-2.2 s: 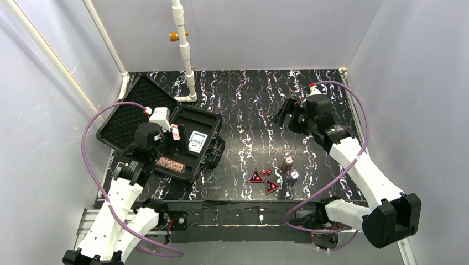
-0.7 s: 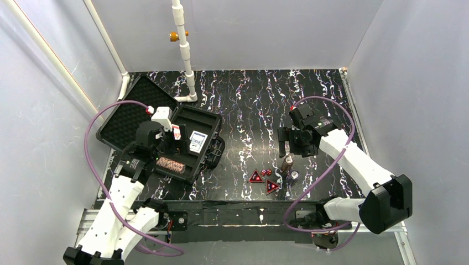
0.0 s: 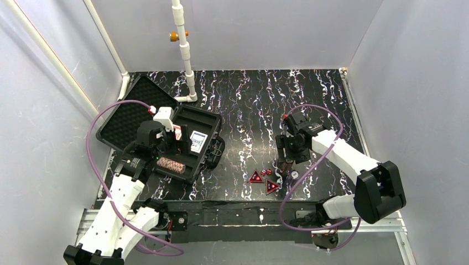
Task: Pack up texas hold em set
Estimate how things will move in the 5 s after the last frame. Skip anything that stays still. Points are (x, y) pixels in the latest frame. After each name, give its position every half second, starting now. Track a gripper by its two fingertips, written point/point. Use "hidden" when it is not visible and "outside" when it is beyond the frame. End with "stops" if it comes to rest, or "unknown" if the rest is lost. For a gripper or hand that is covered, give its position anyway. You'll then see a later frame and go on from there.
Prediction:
brown poker chip stack: (287, 164) (287, 164) (287, 164) (280, 158) (274, 151) (261, 149) (252, 149) (248, 152) stops
robot's left gripper: (170, 138)/(191, 141) (171, 138)/(192, 141) (171, 138)/(192, 142) (174, 139)/(194, 144) (189, 143)/(206, 151) (198, 142)/(212, 155) (215, 138)/(224, 157) (233, 140)/(237, 161) (239, 142)/(242, 160) (246, 145)/(248, 158) (245, 146)/(248, 158)
robot's right gripper: (279, 163)/(296, 162) (280, 162)/(294, 161) (283, 162)/(293, 162) (283, 156)/(293, 155) (271, 149)/(281, 148) (258, 147)/(266, 146) (252, 147)/(258, 146) (250, 153)/(255, 151) (247, 154)/(252, 153) stops

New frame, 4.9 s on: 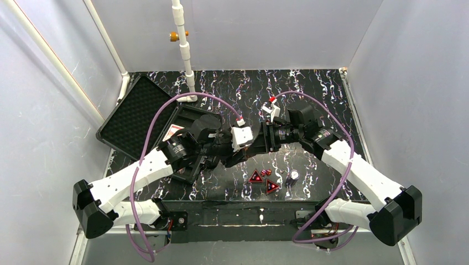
robot's left gripper: (246, 145)/(248, 156) (245, 146)/(247, 158) (245, 146)/(248, 161) (246, 152)/(247, 160) (231, 154)/(235, 160) (217, 151)/(224, 154) (194, 151)/(202, 149) (176, 151)/(183, 147) (174, 152)/(179, 147) (171, 152)/(176, 147) (168, 154)/(172, 149)
robot's right gripper: (246, 152)/(250, 151) (245, 154)/(249, 153) (245, 155)/(249, 154) (244, 155)/(251, 154) (251, 148)/(266, 146) (260, 133)/(277, 136) (263, 138)/(282, 139) (259, 144)/(277, 143) (256, 144)/(274, 142) stops

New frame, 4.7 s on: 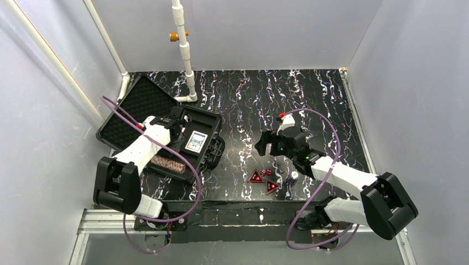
robot's left gripper: (171, 152)/(175, 147) (168, 154)/(172, 149) (165, 157)/(174, 146) (159, 150)/(173, 137) (177, 148)/(186, 145) (180, 148)/(186, 146) (174, 150)/(182, 148) (160, 141)/(181, 137) (162, 147)/(183, 146) stops
robot's right gripper: (255, 145)/(273, 142) (255, 145)/(272, 142) (255, 145)/(272, 142) (256, 145)/(273, 143) (261, 140)/(279, 139) (267, 143)/(286, 142) (269, 141)/(288, 141) (277, 136)/(298, 139) (281, 149)/(303, 151) (283, 167)/(304, 170) (287, 172)/(304, 175)

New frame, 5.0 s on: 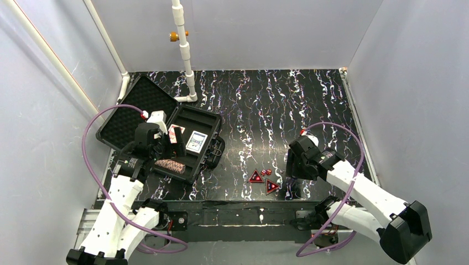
purple poker chip stack: (292, 179) (292, 179) (292, 179) (292, 179) (285, 170) (268, 150) (251, 132) (240, 128) (236, 127) stops
robot's left gripper: (163, 146)/(184, 146) (163, 146)/(185, 146) (164, 146)/(186, 146) (165, 146)/(186, 146) (168, 145)/(189, 147) (180, 150)/(196, 145) (195, 146)/(203, 133) (217, 143)/(224, 130) (223, 133)/(229, 121) (227, 131)/(232, 120) (229, 131)/(234, 121)
robot's right gripper: (287, 174)/(303, 176) (287, 173)/(302, 175) (287, 173)/(301, 176) (289, 174)/(299, 175) (284, 162)/(295, 163) (262, 142)/(270, 143) (251, 126)/(257, 128) (240, 124)/(245, 125) (238, 124)/(242, 125) (236, 125)/(240, 126) (235, 126)/(238, 126)

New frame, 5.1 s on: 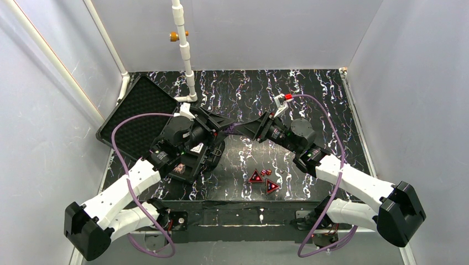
purple poker chip stack: (234, 129) (234, 130) (234, 130) (235, 130) (236, 128) (237, 127) (237, 127) (237, 127) (230, 131) (216, 139) (201, 150)
robot's left gripper: (229, 131)/(233, 121) (231, 132)/(236, 122) (233, 130)/(235, 123) (232, 131)/(236, 120) (235, 132)/(237, 119) (238, 132)/(240, 121) (240, 130)/(241, 121) (240, 129)/(241, 122) (235, 134)/(236, 126) (215, 141)/(218, 134) (195, 155)/(200, 148)
robot's right gripper: (235, 126)/(238, 126) (235, 127)/(238, 127) (234, 128)/(237, 127) (236, 129)/(239, 128) (237, 126)/(241, 125) (237, 125)/(242, 124) (239, 125)/(244, 123) (239, 126)/(244, 124) (240, 127)/(249, 122) (248, 127)/(260, 123) (253, 135)/(267, 131)

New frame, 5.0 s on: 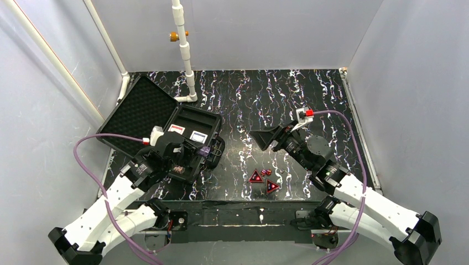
purple poker chip stack: (201, 150) (193, 151) (186, 153) (183, 154) stops
robot's left gripper: (199, 151)/(203, 145) (187, 155)/(192, 149) (183, 153)/(188, 148) (180, 155)/(185, 149) (179, 157)/(184, 151) (177, 158)/(186, 148) (171, 153)/(179, 144) (179, 153)/(187, 149) (177, 158)/(186, 154) (163, 152)/(184, 146) (155, 155)/(178, 151)
robot's right gripper: (251, 131)/(265, 127) (255, 138)/(269, 136) (256, 144)/(270, 142) (256, 144)/(270, 142) (257, 145)/(271, 143) (257, 145)/(271, 143) (257, 146)/(271, 143) (256, 148)/(271, 146) (257, 149)/(271, 147) (258, 149)/(273, 147) (258, 149)/(278, 149)

